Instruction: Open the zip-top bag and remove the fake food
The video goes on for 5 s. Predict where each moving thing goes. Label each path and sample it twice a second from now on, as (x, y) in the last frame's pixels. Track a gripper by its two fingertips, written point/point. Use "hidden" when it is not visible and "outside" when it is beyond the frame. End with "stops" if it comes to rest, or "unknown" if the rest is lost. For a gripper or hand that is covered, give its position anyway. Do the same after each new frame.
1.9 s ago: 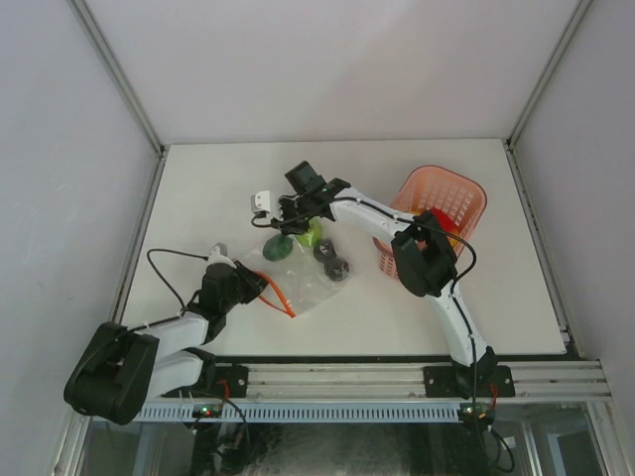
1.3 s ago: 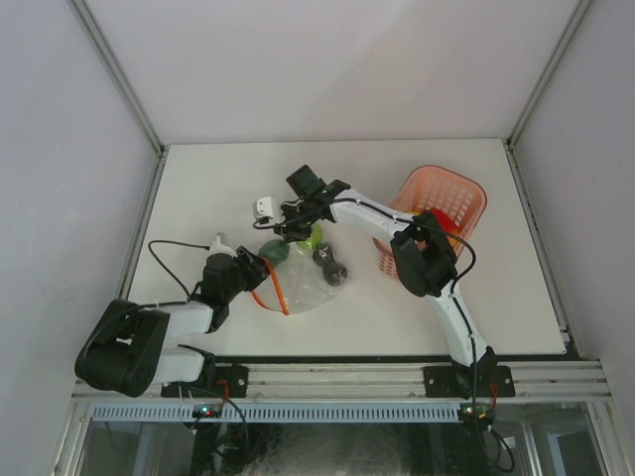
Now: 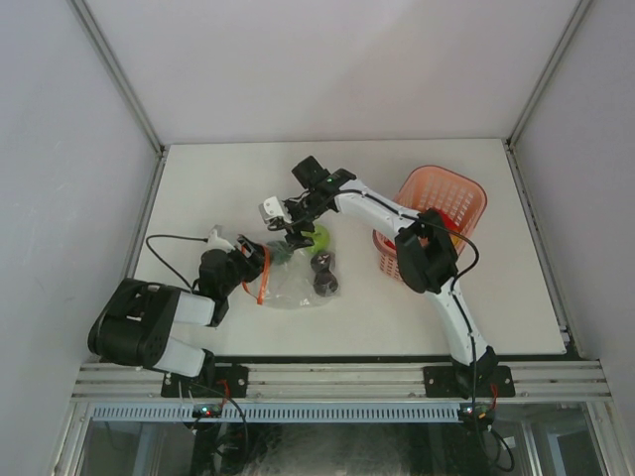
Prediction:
dark green avocado: (277, 254) (276, 257) (275, 266) (274, 275) (273, 279) (272, 281) (272, 282) (272, 281) (262, 280) (248, 281) (234, 282)
green apple: (316, 239) (316, 241) (315, 243) (315, 247) (318, 251) (318, 255) (317, 255) hidden hidden hidden hidden
dark purple round fruit: (325, 284) (323, 286) (320, 289) (320, 292) (325, 292) (329, 290) (331, 287) (331, 284) (332, 282) (334, 280) (337, 277)
robot's left gripper: (265, 259)/(277, 248) (265, 261)/(279, 250) (264, 258)/(277, 247) (266, 257)/(278, 247) (261, 273)/(277, 263) (263, 279)/(279, 269) (268, 283)/(283, 275) (267, 282)/(280, 275) (257, 289)/(272, 280) (250, 304)/(265, 293) (225, 287)/(240, 275)
robot's right gripper: (288, 251)/(278, 229) (289, 256)/(280, 244) (286, 260)/(282, 256) (284, 260)/(282, 256) (290, 255)/(285, 244) (294, 285)/(291, 278) (287, 276)/(286, 275) (293, 271)/(292, 269) (304, 266)/(304, 264) (311, 259)/(311, 257) (307, 257)/(307, 250)

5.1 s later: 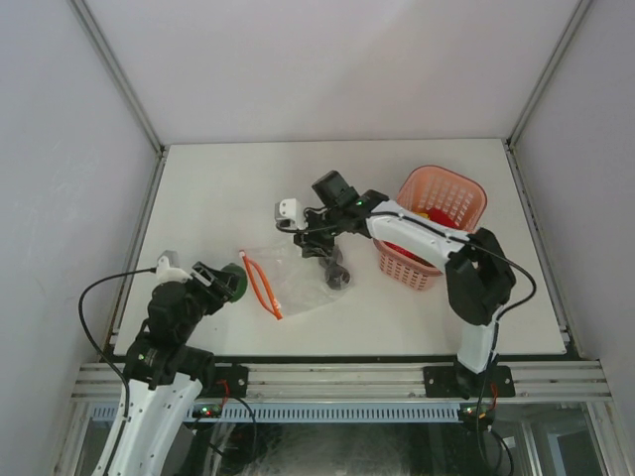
dark green avocado: (232, 282) (267, 255) (317, 264) (323, 267) (326, 269) (333, 265) (342, 259) (382, 237) (429, 211) (435, 220) (437, 231)
robot's left gripper: (224, 285)/(239, 274) (264, 252)/(271, 250) (316, 261)/(322, 260) (327, 264)/(332, 263) (331, 264)/(334, 263) (329, 261)/(334, 261) (317, 262)/(321, 267) (279, 252)/(287, 259) (249, 275)/(272, 272) (232, 282)/(260, 277) (225, 282)/(254, 275)
robot's right gripper: (305, 255)/(305, 243) (339, 250)/(329, 214) (348, 276)/(329, 237) (335, 286)/(316, 253) (332, 284)/(316, 255) (333, 281)/(318, 253) (343, 274)/(331, 245) (380, 236)/(380, 207) (424, 216)/(438, 201) (428, 225)/(448, 213) (426, 238)/(445, 227)

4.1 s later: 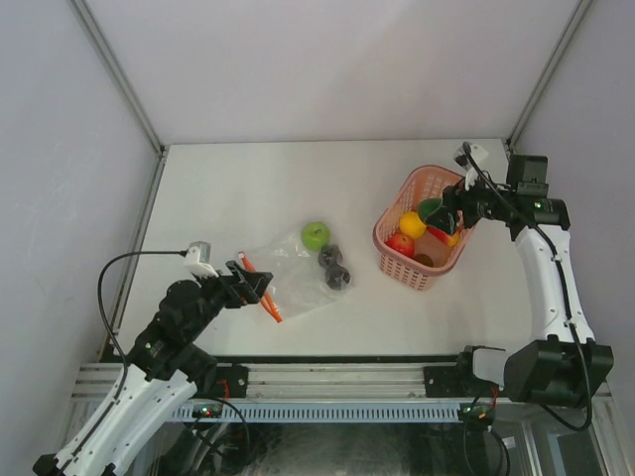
dark green avocado: (433, 211) (435, 222) (438, 233) (437, 238) (434, 246) (429, 253) stops
robot's left gripper: (244, 277)/(269, 273) (230, 282)/(258, 277) (225, 282)/(253, 275) (224, 280)/(251, 274) (224, 280)/(251, 274) (224, 280)/(251, 274) (224, 280)/(251, 273) (224, 279)/(251, 273) (225, 284)/(251, 276) (225, 294)/(249, 284) (234, 294)/(241, 291)
robot's right gripper: (426, 219)/(442, 205) (427, 227)/(447, 216) (426, 239)/(446, 227) (424, 244)/(443, 233) (423, 251)/(440, 240) (418, 259)/(435, 247) (417, 262)/(440, 246) (418, 259)/(443, 242) (423, 238)/(449, 220) (415, 194)/(441, 166) (372, 241)/(371, 198)

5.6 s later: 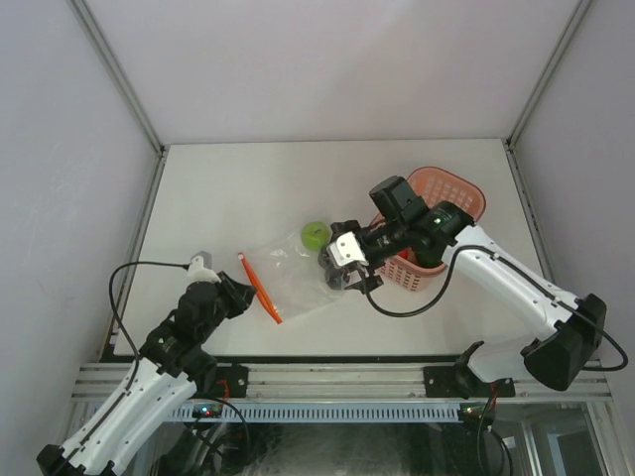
dark purple round fruit: (337, 277) hidden hidden hidden hidden hidden hidden hidden hidden (315, 282) (314, 283)
robot's left gripper: (251, 289)/(253, 288) (257, 288)/(257, 288) (254, 295)/(254, 295) (254, 297)/(254, 297) (263, 289)/(263, 289) (264, 285)/(264, 285) (269, 287)/(270, 287) (278, 290)/(282, 289) (295, 284)/(296, 282) (297, 280)/(300, 278) (287, 283)/(290, 282)
robot's right gripper: (344, 287)/(327, 251) (342, 285)/(328, 256) (341, 286)/(328, 262) (341, 287)/(329, 266) (343, 285)/(333, 266) (346, 283)/(339, 270) (344, 280)/(342, 277) (333, 281)/(332, 281) (328, 285)/(328, 284) stops

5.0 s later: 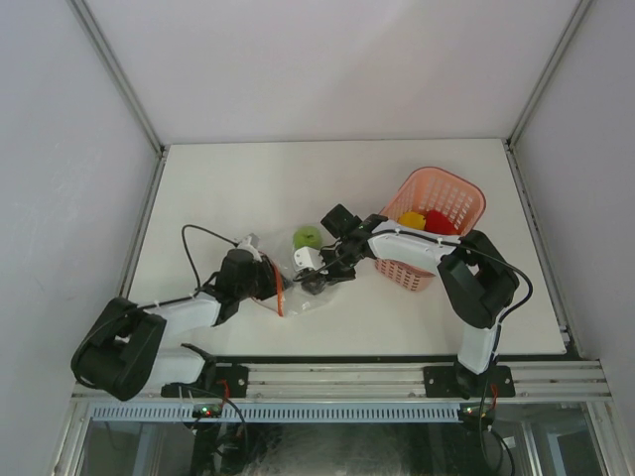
green apple: (308, 239) (321, 239) (318, 240) (315, 237) (311, 237) (307, 238) (305, 237) (305, 236) (305, 235) (306, 238) (307, 242)
robot's left gripper: (288, 284)/(291, 283) (300, 272)/(308, 270) (303, 278)/(315, 278) (307, 276)/(311, 275) (325, 276)/(326, 275) (304, 280)/(309, 280) (297, 291)/(300, 290) (295, 286)/(300, 285) (295, 284)/(300, 284) (290, 278)/(303, 277) (294, 285)/(309, 285)
robot's right gripper: (328, 285)/(328, 284) (328, 286)/(328, 285) (328, 282)/(328, 282) (330, 279)/(330, 278) (327, 276)/(326, 275) (329, 278)/(327, 268) (330, 289)/(325, 268) (336, 280)/(328, 254) (326, 276)/(321, 259) (322, 277)/(321, 276) (318, 282)/(317, 282)

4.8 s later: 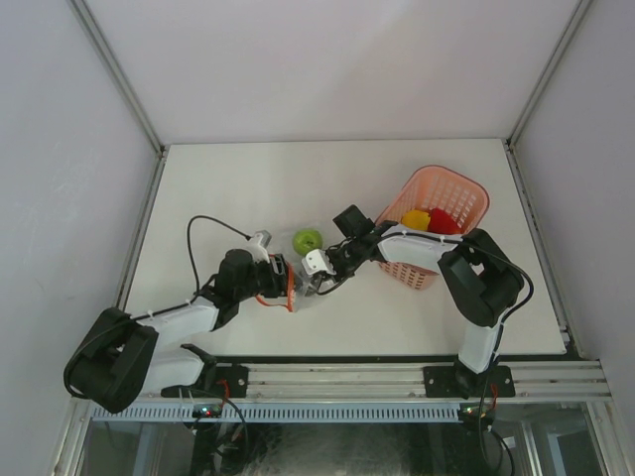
green apple: (308, 242) (305, 243) (303, 245) (303, 238) (304, 229) stops
dark purple round fruit: (308, 283) (304, 284) (300, 285) (279, 284) (253, 284) (256, 267) (269, 252) (282, 236) (295, 232) (308, 235) (314, 237)
robot's left gripper: (292, 282)/(305, 281) (296, 291)/(312, 290) (297, 287)/(310, 286) (270, 288)/(285, 283) (245, 288)/(261, 281) (251, 263)/(262, 258) (273, 232)/(274, 231) (291, 231)/(291, 230) (302, 232)/(301, 230) (316, 238)/(316, 234) (316, 238)/(316, 233)
robot's right gripper: (320, 281)/(319, 281) (315, 282)/(315, 282) (315, 282)/(315, 281) (321, 268)/(320, 267) (318, 265)/(317, 254) (318, 265)/(312, 236) (331, 258)/(321, 222) (336, 257)/(324, 221) (325, 255)/(316, 220) (313, 259)/(308, 223) (308, 253)/(305, 227)

